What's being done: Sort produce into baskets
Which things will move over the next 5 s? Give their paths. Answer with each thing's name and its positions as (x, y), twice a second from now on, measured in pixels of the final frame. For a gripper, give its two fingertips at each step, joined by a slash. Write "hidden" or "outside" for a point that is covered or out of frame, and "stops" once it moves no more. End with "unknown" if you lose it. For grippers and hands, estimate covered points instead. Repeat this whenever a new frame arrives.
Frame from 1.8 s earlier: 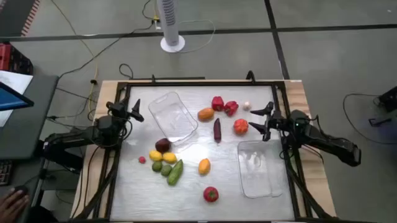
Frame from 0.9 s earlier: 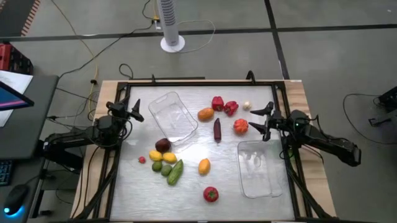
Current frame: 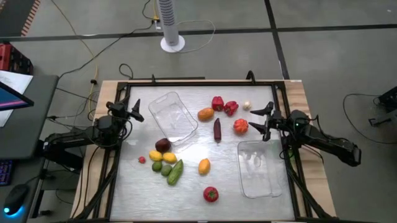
robot's left gripper: (131, 96)/(140, 100) (131, 96)/(140, 100) (131, 96)/(140, 100) (131, 96)/(140, 100) (131, 96)/(140, 100) (132, 97)/(140, 99) (137, 99)/(144, 101) (138, 99)/(144, 102) (152, 123)/(153, 132) (156, 136)/(156, 145) (153, 147)/(154, 158)

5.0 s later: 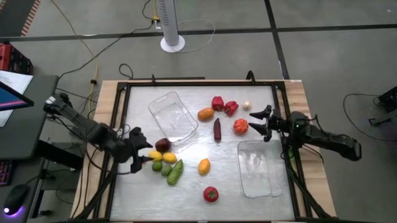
yellow lemon: (156, 155) (156, 155) (156, 155) (156, 155) hidden hidden hidden hidden (167, 111) (165, 109) (165, 110)
robot's left gripper: (153, 147)/(154, 158) (157, 137)/(159, 148) (155, 145)/(156, 156) (154, 148)/(155, 160) (154, 149)/(153, 161) (149, 152)/(148, 159) (156, 129)/(157, 136) (164, 115)/(166, 125) (158, 123)/(159, 135) (153, 137)/(157, 148) (159, 136)/(164, 149)
robot's right gripper: (248, 124)/(249, 115) (244, 122)/(246, 112) (239, 123)/(241, 114) stops

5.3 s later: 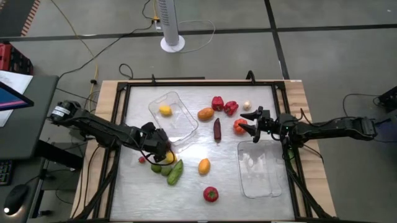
dark purple round fruit: (164, 146) hidden hidden hidden (178, 126) (181, 125) stops
robot's left gripper: (161, 134)/(166, 148) (161, 137)/(165, 150) (158, 136)/(160, 146) (167, 111)/(172, 123) (165, 126)/(168, 143) (155, 158)/(155, 173) (158, 160)/(157, 174) (158, 159)/(158, 172) (158, 161)/(156, 173) (157, 163)/(155, 172) (154, 144)/(154, 150)

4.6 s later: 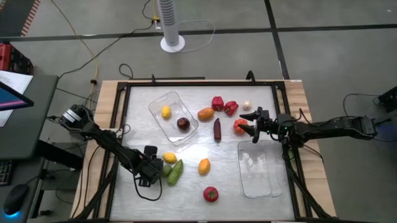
yellow lemon: (169, 158) (169, 158) (169, 158) (169, 158) (169, 158) (169, 158) (170, 158) (171, 156) (169, 153) (172, 146) (176, 139)
robot's left gripper: (157, 163)/(155, 170) (156, 133)/(157, 140) (162, 117)/(164, 125) (159, 126)/(161, 138) (162, 149)/(163, 161) (167, 158)/(166, 170) (168, 148)/(169, 160) (168, 151)/(169, 161) (165, 149)/(165, 155) (167, 129)/(169, 135) (159, 124)/(162, 135)

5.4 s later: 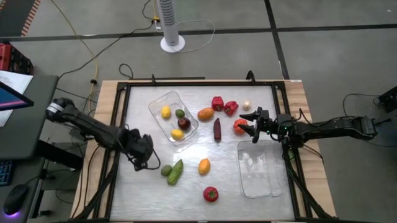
robot's left gripper: (143, 148)/(145, 158) (140, 154)/(140, 164) (144, 151)/(144, 161) (144, 154)/(144, 159) (151, 138)/(151, 142) (166, 114)/(167, 118) (176, 107)/(177, 118) (171, 90)/(175, 103) (150, 91)/(153, 105) (140, 92)/(143, 106) (140, 91)/(144, 105)
robot's right gripper: (238, 124)/(239, 116) (238, 124)/(239, 116) (238, 124)/(239, 116) (238, 124)/(239, 116) (238, 124)/(240, 115) (238, 124)/(240, 115) (235, 122)/(239, 113) (218, 116)/(223, 103) (203, 115)/(206, 101) (205, 118)/(207, 106) (206, 121)/(208, 108)

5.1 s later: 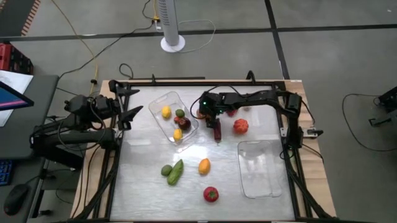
orange-brown potato: (205, 113) (208, 113) (237, 130) (247, 153) (256, 176) (261, 184) (262, 180) stops
robot's left gripper: (140, 91)/(143, 105) (138, 89)/(142, 104) (139, 90)/(143, 104) (142, 97)/(143, 112) stops
robot's right gripper: (206, 120)/(207, 108) (210, 120)/(211, 110) (241, 138)/(246, 127) (246, 154)/(253, 141) (241, 146)/(250, 130) (232, 121)/(241, 107) (218, 131)/(227, 119) (214, 138)/(222, 127) (218, 135)/(222, 129) (224, 131)/(228, 125) (254, 153)/(258, 146)

